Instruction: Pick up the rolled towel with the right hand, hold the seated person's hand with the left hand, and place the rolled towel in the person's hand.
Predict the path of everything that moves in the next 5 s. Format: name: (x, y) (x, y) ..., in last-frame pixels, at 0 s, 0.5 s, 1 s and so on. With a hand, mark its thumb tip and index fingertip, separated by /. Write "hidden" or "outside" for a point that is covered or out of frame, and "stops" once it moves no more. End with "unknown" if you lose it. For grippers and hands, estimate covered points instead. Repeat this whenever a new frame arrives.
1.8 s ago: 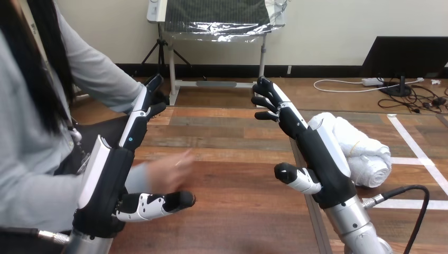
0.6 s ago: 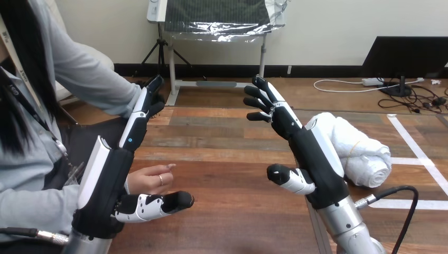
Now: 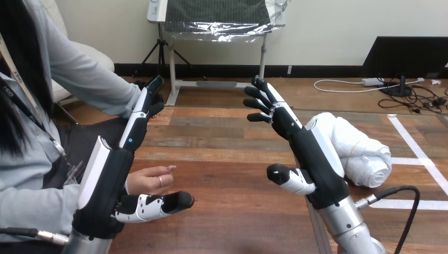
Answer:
left robot hand: (192, 200)/(160, 77) (193, 201)/(162, 78) (195, 201)/(164, 79) (197, 202)/(167, 80) (198, 204)/(169, 83) (199, 204)/(170, 85) (201, 205)/(170, 85) (202, 208)/(171, 86) (202, 212)/(170, 87) (204, 219)/(169, 89) (205, 228)/(167, 91)
right robot hand: (269, 172)/(254, 78) (264, 162)/(258, 80) (270, 135)/(279, 60) (282, 105)/(305, 36) (297, 83)/(327, 22) (305, 71)/(340, 18) (305, 76)/(343, 31) (307, 87)/(346, 46) (308, 102)/(348, 64) (310, 118)/(349, 83) (311, 128)/(349, 95)
person's hand with ring: (176, 167)/(172, 179) (176, 166)/(173, 178) (176, 166)/(173, 178) (175, 166)/(173, 177) (108, 165)/(112, 173) (69, 165)/(76, 171) outside outside outside (129, 175)/(135, 184) (180, 172)/(186, 183)

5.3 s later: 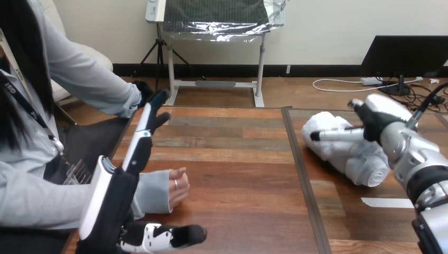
rolled white towel: (346, 149) (346, 149) (345, 149) (344, 151) (343, 154) (340, 157) (335, 160) (330, 160) (325, 159) (312, 157) (297, 146)
left robot hand: (204, 234)/(165, 92) (200, 241)/(158, 92) (195, 249)/(150, 92) (191, 252)/(147, 90) (186, 253)/(146, 88) (187, 253)/(146, 87) (191, 252)/(147, 88) (193, 252)/(148, 89) (194, 253)/(150, 89) (190, 253)/(150, 89) (193, 253)/(154, 94)
right robot hand: (311, 136)/(349, 104) (312, 147)/(350, 115) (313, 158)/(351, 127) (317, 162)/(351, 131) (322, 165)/(351, 134) (326, 168)/(349, 137) (328, 171)/(347, 142) (324, 170)/(343, 143) (316, 166)/(338, 144) (304, 162)/(327, 142) (292, 151)/(315, 131)
person's hand with ring: (186, 169)/(188, 182) (187, 168)/(188, 181) (188, 168)/(188, 181) (189, 168)/(188, 180) (189, 168)/(188, 180) (189, 167)/(188, 180) (189, 167)/(188, 180) (188, 166)/(191, 178) (187, 164)/(195, 177) (186, 168)/(201, 179) (187, 167)/(188, 179)

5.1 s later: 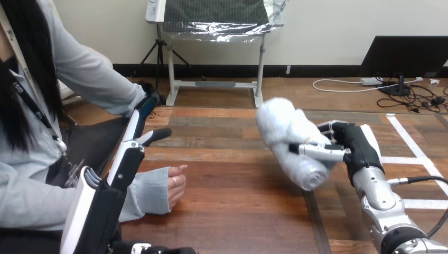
rolled white towel: (295, 143) (291, 128) (292, 121) (289, 118) (281, 117) (279, 117) (282, 118) (284, 119) (288, 115) (292, 110) (296, 104)
left robot hand: (195, 253)/(155, 95) (199, 247)/(171, 106) (202, 242)/(171, 112) (199, 239)/(170, 121) (185, 233)/(164, 128) (169, 224)/(157, 128) (155, 214)/(151, 125) (141, 205)/(145, 121) (136, 214)/(143, 142) (134, 227)/(143, 168) (137, 233)/(145, 178)
right robot hand: (290, 148)/(312, 129) (289, 134)/(313, 116) (291, 128)/(315, 112) (289, 126)/(313, 112) (283, 127)/(307, 112) (283, 129)/(307, 113) (286, 132)/(310, 115) (288, 135)/(313, 117) (293, 133)/(318, 114) (297, 131)/(322, 108) (302, 128)/(328, 102)
person's hand with ring: (187, 166)/(185, 179) (189, 166)/(187, 178) (189, 167)/(186, 179) (189, 167)/(186, 179) (189, 168)/(186, 179) (189, 169)/(186, 180) (188, 170)/(185, 181) (187, 171)/(185, 182) (189, 174)/(186, 184) (192, 178)/(188, 187) (194, 180)/(189, 189)

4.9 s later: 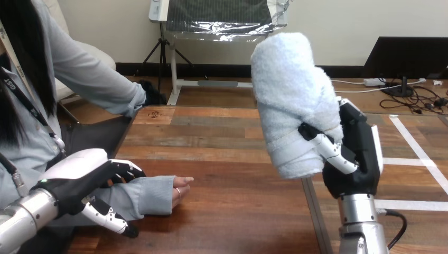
rolled white towel: (295, 105) (302, 99) (307, 99) (307, 102) (302, 108) (285, 126) (267, 147) (254, 158) (244, 160) (236, 163) (228, 167)
left robot hand: (137, 233)/(145, 177) (141, 235)/(147, 180) (139, 241)/(145, 185) (134, 243)/(142, 186) (135, 241)/(142, 185) (138, 235)/(144, 182) (145, 228)/(151, 177) (151, 223)/(158, 172) (154, 219)/(162, 168) (156, 215)/(165, 163) (158, 209)/(168, 156)
right robot hand: (300, 128)/(326, 104) (308, 125)/(335, 97) (312, 127)/(339, 95) (313, 129)/(340, 96) (309, 134)/(335, 101) (294, 148)/(317, 117) (275, 164)/(296, 136) (263, 171)/(282, 145) (254, 171)/(272, 146) (246, 172)/(264, 147) (239, 177)/(256, 150)
person's hand with ring: (193, 179)/(189, 188) (197, 182)/(191, 191) (200, 187)/(193, 197) (202, 187)/(195, 196) (202, 191)/(194, 202) (202, 194)/(194, 206) (206, 191)/(200, 204) (211, 184)/(213, 196) (213, 179)/(232, 193) (215, 174)/(246, 192) (214, 164)/(249, 187)

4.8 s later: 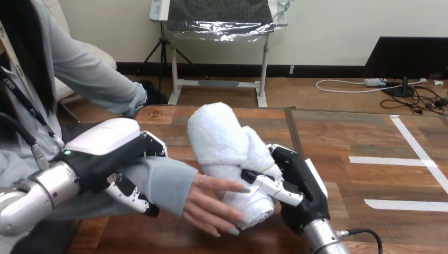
rolled white towel: (232, 165) (223, 170) (215, 175) (210, 177) (213, 174) (217, 170) (218, 167) (219, 161) (229, 151) (240, 159) (247, 175)
left robot hand: (157, 212)/(166, 159) (160, 205)/(170, 152) (168, 195)/(176, 139) (171, 192)/(180, 135) (172, 192)/(181, 135) (173, 192)/(181, 135) (173, 193)/(182, 135) (174, 195)/(183, 136) (174, 196)/(184, 136) (173, 200)/(184, 138) (171, 203)/(182, 136)
right robot hand: (242, 174)/(260, 148) (236, 180)/(252, 151) (228, 185)/(241, 154) (223, 185)/(234, 155) (224, 182)/(236, 153) (226, 179)/(239, 151) (226, 179)/(240, 149) (228, 177)/(243, 144) (241, 169)/(255, 133) (254, 180)/(268, 137) (259, 199)/(276, 152)
person's hand with ring: (216, 171)/(250, 190) (211, 156)/(247, 182) (229, 143)/(259, 172) (240, 136)/(267, 175) (241, 134)/(269, 178) (242, 131)/(270, 177) (242, 132)/(271, 179) (242, 132)/(272, 182) (238, 128)/(271, 182) (226, 128)/(269, 180) (208, 112)/(257, 178)

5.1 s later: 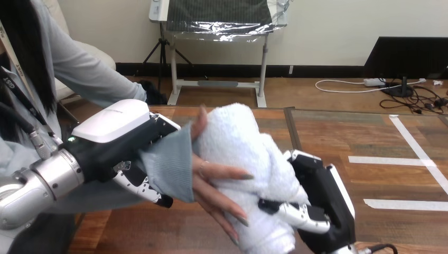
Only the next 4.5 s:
rolled white towel: (249, 180) (249, 179) (247, 175) (247, 175) (246, 172) (245, 169) (237, 165) stops
left robot hand: (171, 203)/(181, 135) (171, 203)/(181, 135) (173, 195)/(182, 126) (174, 193)/(183, 124) (174, 192)/(182, 122) (174, 192)/(181, 120) (172, 192)/(178, 116) (175, 194)/(182, 110) (180, 195)/(190, 105) (185, 196)/(198, 100)
right robot hand: (260, 204)/(278, 157) (260, 207)/(278, 155) (258, 205)/(277, 151) (258, 204)/(277, 151) (259, 200)/(277, 149) (260, 194)/(276, 146) (254, 194)/(269, 145) (259, 192)/(267, 147) (271, 186)/(268, 150) (283, 180)/(268, 153)
person's hand with ring: (203, 107)/(253, 177) (211, 102)/(246, 159) (205, 107)/(245, 148) (204, 107)/(245, 146) (202, 106)/(245, 143) (198, 104)/(243, 138) (192, 102)/(237, 138) (191, 102)/(237, 137) (193, 102)/(240, 136) (196, 102)/(244, 134)

